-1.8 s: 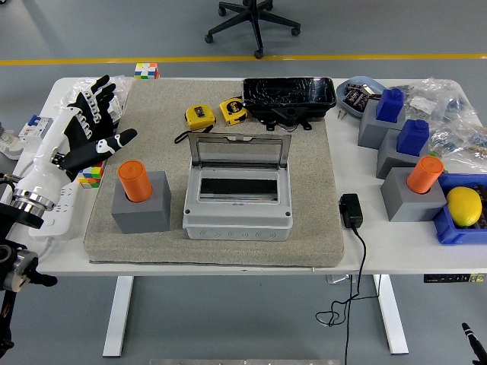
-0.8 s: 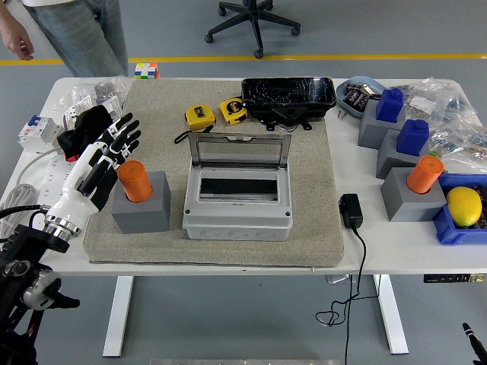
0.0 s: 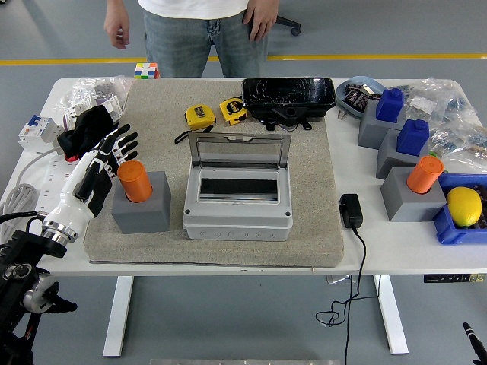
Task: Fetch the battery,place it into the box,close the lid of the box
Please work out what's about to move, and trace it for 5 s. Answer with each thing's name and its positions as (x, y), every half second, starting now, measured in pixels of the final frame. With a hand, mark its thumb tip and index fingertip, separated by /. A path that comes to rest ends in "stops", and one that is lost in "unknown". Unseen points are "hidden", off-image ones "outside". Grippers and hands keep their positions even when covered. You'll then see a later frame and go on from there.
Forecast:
left robot hand: (113, 136)/(128, 126) (123, 143)/(130, 129) (133, 154)/(130, 134) (147, 164)/(133, 133) (161, 173)/(142, 135) (169, 179)/(151, 141) (170, 181)/(154, 147) (171, 181)/(155, 152) (173, 180)/(156, 161) (173, 180)/(153, 169) (173, 179)/(151, 171)
human hand on the left: (127, 43)/(123, 48) (159, 34)/(160, 37) (166, 36)/(170, 36) (168, 44)/(174, 45) (165, 43)/(170, 44) (161, 42)/(167, 42) (162, 42)/(168, 42) (163, 41)/(169, 42) (167, 41)/(173, 42) (178, 38)/(184, 39) (191, 28)/(194, 32)

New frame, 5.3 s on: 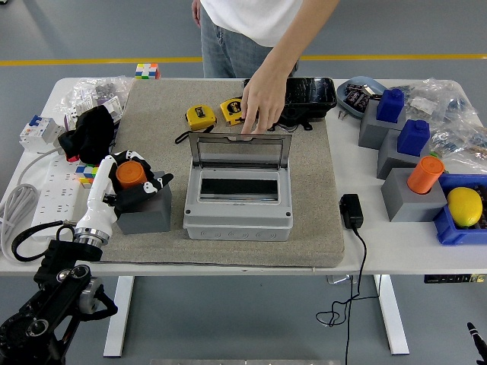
orange cylindrical battery: (133, 181) (135, 177) (132, 163) (137, 136) (173, 136) (192, 161) (198, 172) (214, 185) (244, 195) (258, 186) (253, 179)
left robot hand: (172, 176)/(149, 170) (175, 170)/(150, 163) (176, 157)/(148, 148) (187, 133)/(155, 119) (232, 143)/(194, 106) (249, 181)/(220, 138) (246, 196)/(227, 152) (256, 211)/(244, 168) (284, 222)/(276, 180) (296, 213)/(291, 170) (290, 206)/(284, 163)
right robot hand: (470, 324)/(477, 362) (470, 323)/(477, 361) (470, 322)/(478, 360) (471, 321)/(479, 359) (473, 319)/(480, 357) (474, 319)/(482, 357) (475, 320)/(482, 357) (475, 319)/(482, 356) (475, 316)/(482, 354) stops
human hand on the left: (201, 20)/(200, 27) (202, 17)/(200, 24) (199, 18)/(198, 26) (195, 21)/(195, 30) (192, 25)/(195, 33) stops
human hand on the right: (243, 116)/(243, 137) (231, 125)/(227, 151) (228, 133)/(228, 157) (227, 131)/(227, 157) (226, 123)/(227, 157) stops

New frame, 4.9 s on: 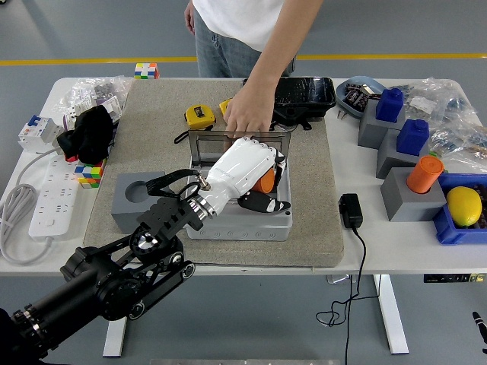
orange cylindrical battery: (253, 179) (253, 181) (251, 180) (250, 183) (248, 187) (250, 190) (249, 194) stops
left robot hand: (290, 205)/(284, 163) (291, 208)/(284, 165) (293, 206)/(283, 163) (293, 210)/(280, 166) (295, 213)/(279, 170) (296, 218)/(283, 181) (307, 219)/(303, 174) (320, 221)/(310, 184) (322, 215)/(307, 191) (271, 96)/(291, 78) (266, 83)/(273, 56)

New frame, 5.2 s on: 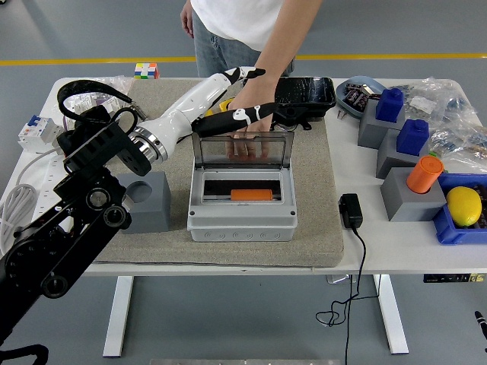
tinted transparent box lid: (243, 150) (243, 150) (243, 156) (244, 177) (243, 186) stops
left robot hand: (275, 106)/(264, 71) (258, 155)/(239, 113) (259, 177)/(239, 144) (280, 218)/(263, 193) (277, 238)/(261, 215) (271, 201)/(260, 177) (203, 91)/(214, 74) (58, 35)/(96, 28) (44, 58)/(48, 56) (61, 83)/(57, 81) (61, 93)/(59, 94)
right robot hand: (477, 313)/(485, 351) (478, 312)/(485, 350) (478, 311)/(485, 349) (478, 310)/(485, 348) (479, 311)/(485, 349) (479, 313)/(485, 351) (477, 313)/(485, 351) (475, 315)/(482, 353) (474, 316)/(481, 354) (469, 316)/(477, 354) (464, 315)/(473, 353)
human hand on the right: (228, 122)/(230, 157) (227, 122)/(230, 158) (227, 122)/(231, 158) (227, 123)/(231, 158) (226, 122)/(231, 158) (191, 103)/(201, 134) (75, 39)/(82, 44) outside outside outside outside

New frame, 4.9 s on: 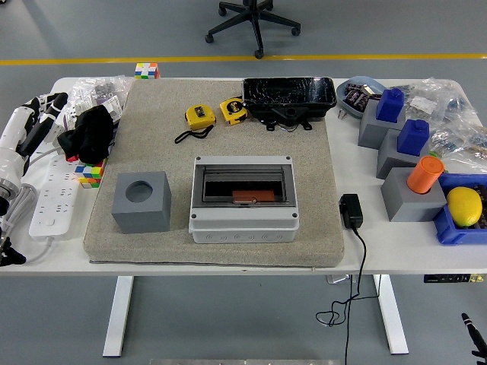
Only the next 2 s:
left robot hand: (65, 94)/(61, 95) (44, 87)/(52, 88) (57, 92)/(66, 95) (66, 92)/(74, 95) (69, 92)/(78, 96)
right robot hand: (464, 315)/(473, 353) (465, 317)/(473, 355) (458, 316)/(466, 354) (454, 321)/(464, 353) (456, 330)/(467, 356)

